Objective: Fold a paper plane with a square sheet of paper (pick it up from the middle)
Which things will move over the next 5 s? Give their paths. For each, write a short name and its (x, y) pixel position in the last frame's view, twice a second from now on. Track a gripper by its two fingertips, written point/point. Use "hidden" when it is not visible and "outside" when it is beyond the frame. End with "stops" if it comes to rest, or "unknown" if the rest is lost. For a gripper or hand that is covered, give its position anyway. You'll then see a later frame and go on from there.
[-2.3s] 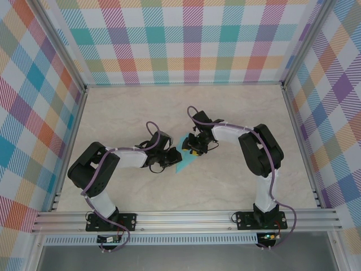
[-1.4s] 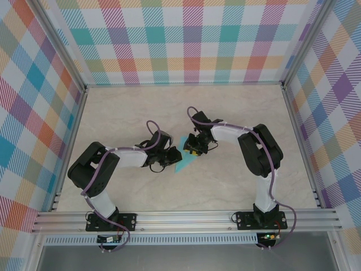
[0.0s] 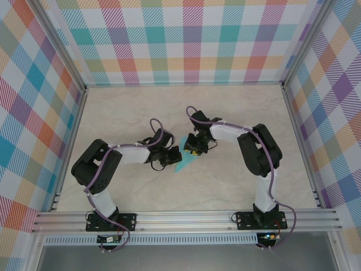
robot's right gripper: (187, 151)/(192, 153) (186, 141)/(188, 142) (184, 152)/(184, 152) (185, 155)/(185, 155) (193, 150)/(193, 150) (183, 153)/(183, 153) (198, 143)/(198, 143) (192, 140)/(192, 140) (195, 140)/(195, 140) (193, 140)/(193, 140) (185, 152)/(185, 152)

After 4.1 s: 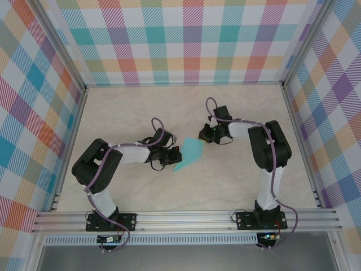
robot's left gripper: (181, 161)/(181, 161) (181, 161)/(181, 161) (180, 162)/(180, 162) (180, 155)/(182, 155) (184, 164)/(185, 164) (182, 167)/(183, 166) (178, 170)/(179, 170) (176, 171)/(176, 171) (184, 159)/(184, 159) (181, 165)/(181, 165) (176, 170)/(176, 170)
robot's right gripper: (199, 138)/(199, 138) (189, 143)/(189, 143) (186, 152)/(186, 152) stops

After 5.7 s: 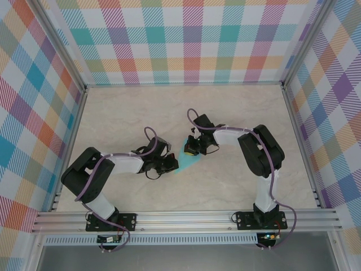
robot's left gripper: (178, 167)/(178, 167) (178, 167)/(178, 167) (178, 167)/(178, 167) (178, 167)/(178, 167) (178, 167)/(178, 167) (178, 167)/(178, 167) (178, 169)/(178, 169) (173, 176)/(173, 176) (160, 156)/(173, 153) (155, 157)/(173, 151) (155, 158)/(173, 152)
robot's right gripper: (186, 153)/(186, 153) (183, 152)/(183, 152) (182, 160)/(182, 160) (198, 140)/(198, 140) (193, 146)/(193, 146) (188, 150)/(189, 150) (185, 157)/(185, 157) (185, 157)/(185, 157) (187, 142)/(195, 146) (187, 149)/(194, 153) (183, 148)/(188, 151)

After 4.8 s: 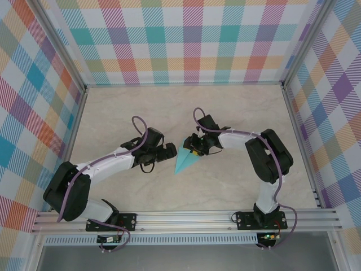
light blue folded paper: (188, 154) (187, 154) (187, 152) (183, 133) (179, 124) (178, 123) (177, 126) (168, 133) (157, 135) (154, 141) (159, 148)
robot's left gripper: (155, 158)/(172, 152) (156, 158)/(173, 152) (154, 164)/(171, 156) (160, 156)/(172, 145) (167, 148)/(172, 135) (170, 136)/(171, 128) (171, 134)/(172, 132) (162, 138)/(162, 138) (143, 139)/(143, 139) (158, 147)/(161, 147) (164, 141)/(181, 140)
robot's right gripper: (184, 148)/(190, 151) (182, 149)/(186, 152) (182, 152)/(182, 152) (182, 134)/(182, 134) (175, 122)/(176, 123) (174, 123)/(174, 124) (175, 126)/(175, 127) (183, 127)/(191, 134) (198, 122)/(211, 129) (214, 126)/(228, 134) (205, 129)/(216, 135)

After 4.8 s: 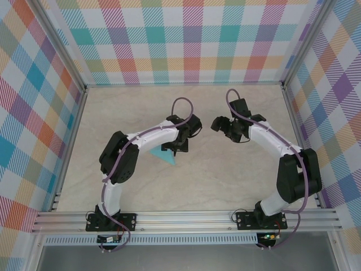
light blue folded paper: (159, 148) (159, 148) (163, 145) (167, 141) (168, 140) (169, 141) (171, 145) (174, 150) stops
robot's left gripper: (166, 147)/(179, 148) (141, 143)/(160, 138) (128, 160)/(146, 151) (128, 162)/(146, 152) (133, 162)/(149, 150) (143, 161)/(158, 149) (147, 163)/(161, 151) (151, 164)/(165, 152) (156, 165)/(169, 153) (163, 163)/(172, 154) (168, 161)/(173, 155)
robot's right gripper: (214, 128)/(228, 135) (181, 145)/(189, 147) (160, 156)/(167, 157) (168, 158)/(175, 158) (173, 147)/(179, 148) (168, 145)/(175, 146) (173, 157)/(179, 156) (174, 154)/(179, 154) (175, 152)/(180, 153) (180, 152)/(184, 153) (181, 150)/(185, 152)

